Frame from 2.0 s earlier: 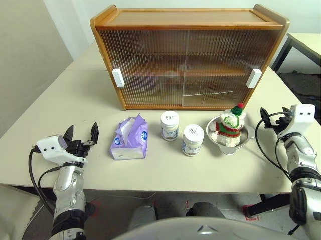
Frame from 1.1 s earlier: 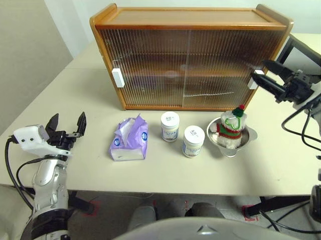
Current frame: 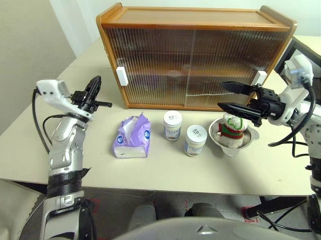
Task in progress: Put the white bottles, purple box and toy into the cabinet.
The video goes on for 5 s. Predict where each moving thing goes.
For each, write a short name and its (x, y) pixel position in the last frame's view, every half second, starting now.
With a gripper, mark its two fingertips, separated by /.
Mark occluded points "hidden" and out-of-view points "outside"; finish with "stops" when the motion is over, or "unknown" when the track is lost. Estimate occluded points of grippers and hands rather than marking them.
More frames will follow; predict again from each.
ribbed glass sliding door: (153, 67) (153, 67) (153, 67) (154, 67) (154, 67) (160, 67) (177, 67) (196, 67) (212, 67) (208, 67) (215, 67)
left gripper: (98, 76)/(100, 76) (110, 74)/(112, 74) (117, 78)/(120, 78) (118, 77)/(121, 77) (112, 76)/(114, 77) (121, 71)/(124, 71) (139, 74)/(142, 75) (158, 77)/(160, 78) (174, 79)/(176, 81) (161, 79)/(163, 81) (125, 91)/(141, 105)
right gripper: (217, 104)/(220, 83) (215, 105)/(218, 83) (214, 104)/(217, 83) (216, 99)/(219, 80) (218, 97)/(220, 78) (218, 97)/(221, 77) (219, 97)/(222, 77) (220, 97)/(224, 77) (221, 96)/(225, 76) (221, 97)/(224, 77) (215, 96)/(217, 77)

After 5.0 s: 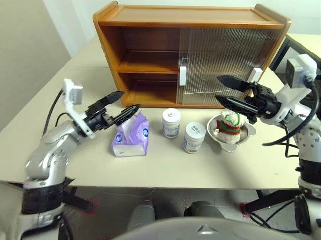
ribbed glass sliding door: (215, 67) (214, 68) (213, 68) (212, 68) (211, 68) (209, 68) (210, 68) (210, 68) (210, 68) (211, 67) (208, 67)
purple tissue pack: (131, 136) (130, 136) (130, 136) (129, 137) (128, 137) (128, 138) (131, 134) (134, 111) (138, 80) (142, 50) (142, 55)
left gripper: (125, 91)/(141, 105) (119, 109)/(134, 122) (113, 127)/(128, 140) (115, 130)/(130, 140) (117, 134)/(132, 143) (118, 138)/(127, 143) (120, 135)/(124, 138) (122, 109)/(126, 112) (126, 78)/(130, 81) (130, 47)/(134, 50) (133, 45)/(140, 47)
right gripper: (215, 96)/(217, 77) (215, 99)/(216, 81) (215, 103)/(216, 86) (215, 102)/(216, 85) (216, 101)/(217, 84) (216, 99)/(218, 82) (216, 97)/(218, 80) (216, 97)/(217, 80) (215, 98)/(216, 80) (214, 98)/(216, 81) (213, 100)/(216, 82)

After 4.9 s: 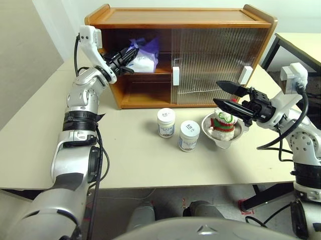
purple tissue pack: (141, 55) (145, 57) (147, 58) (147, 58) (145, 55) (144, 53) (143, 53) (141, 53) (139, 53) stops
left gripper: (135, 47)/(139, 49) (125, 38)/(146, 41) (132, 46)/(150, 54) (143, 66)/(149, 68) (141, 65)/(144, 66) (140, 63)/(142, 64) (145, 70)/(149, 73) (146, 93)/(153, 102) (147, 115)/(157, 130) (154, 115)/(163, 130) (160, 117)/(169, 132)

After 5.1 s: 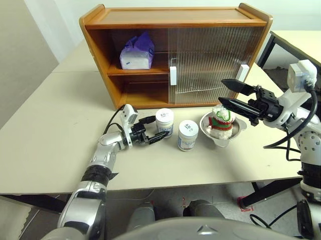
ribbed glass sliding door: (204, 66) (204, 66) (205, 66) (205, 66) (205, 66) (204, 65) (201, 65) (194, 64) (195, 64) (198, 65) (202, 65)
purple tissue pack: (137, 53) (137, 53) (137, 53) (137, 53) (137, 53) (136, 53) (133, 54) (124, 55) (125, 55) (130, 54) (134, 53)
white bottle: (165, 123) (159, 114) (154, 106) (149, 95) (146, 91) (143, 90) (143, 88) (143, 88) (141, 89) (144, 88) (147, 87)
left gripper: (161, 117)/(170, 132) (156, 111)/(165, 123) (151, 105)/(161, 114) (143, 95)/(156, 101) (141, 91)/(154, 95) (137, 91)/(151, 94) (136, 89)/(151, 91) (136, 89)/(153, 90) (128, 89)/(148, 91) (131, 91)/(144, 92) (134, 93)/(140, 93)

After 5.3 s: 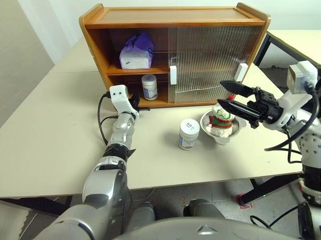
ribbed glass sliding door: (204, 65) (202, 65) (201, 65) (199, 64) (199, 64) (200, 64) (202, 64) (199, 64) stops
purple tissue pack: (136, 53) (135, 53) (133, 53) (131, 54) (130, 54) (131, 53) (133, 53) (131, 53) stops
white bottle: (149, 87) (151, 87) (153, 87) (155, 86) (156, 86) (158, 85) (159, 85) (157, 85) stops
white bottle: (189, 134) (188, 134) (187, 134) (186, 134) (186, 134) (186, 134) (187, 134) (186, 133) (180, 129) (167, 115) (148, 93)
left gripper: (135, 94)/(138, 94) (139, 91)/(142, 91) (144, 89)/(146, 90) (148, 91)/(151, 92) (148, 92)/(155, 95) (161, 109)/(166, 121) (174, 125)/(177, 146) (183, 125)/(186, 144) (180, 123)/(185, 140) (166, 112)/(174, 124) (144, 93)/(157, 98)

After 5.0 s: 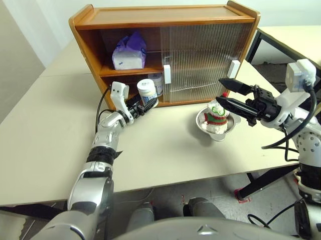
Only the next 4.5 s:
ribbed glass sliding door: (197, 63) (197, 63) (198, 63) (196, 63) (195, 63) (195, 63) (202, 63) (203, 64) (201, 64) (190, 64)
purple tissue pack: (129, 53) (130, 53) (130, 53) (128, 54) (127, 54) (127, 54) (136, 53) (138, 53) (134, 54) (131, 55)
white bottle: (148, 93) (136, 91) (131, 90) (129, 89) (128, 89) (129, 89) (137, 88) (138, 89) (135, 90) (133, 90)
left gripper: (144, 93)/(157, 98) (130, 92)/(145, 95) (123, 92)/(140, 93) (122, 91)/(138, 92) (120, 91)/(138, 91) (119, 91)/(139, 91) (140, 95)/(157, 98) (176, 88)/(182, 91) (183, 78)/(185, 79) (168, 73)/(170, 73)

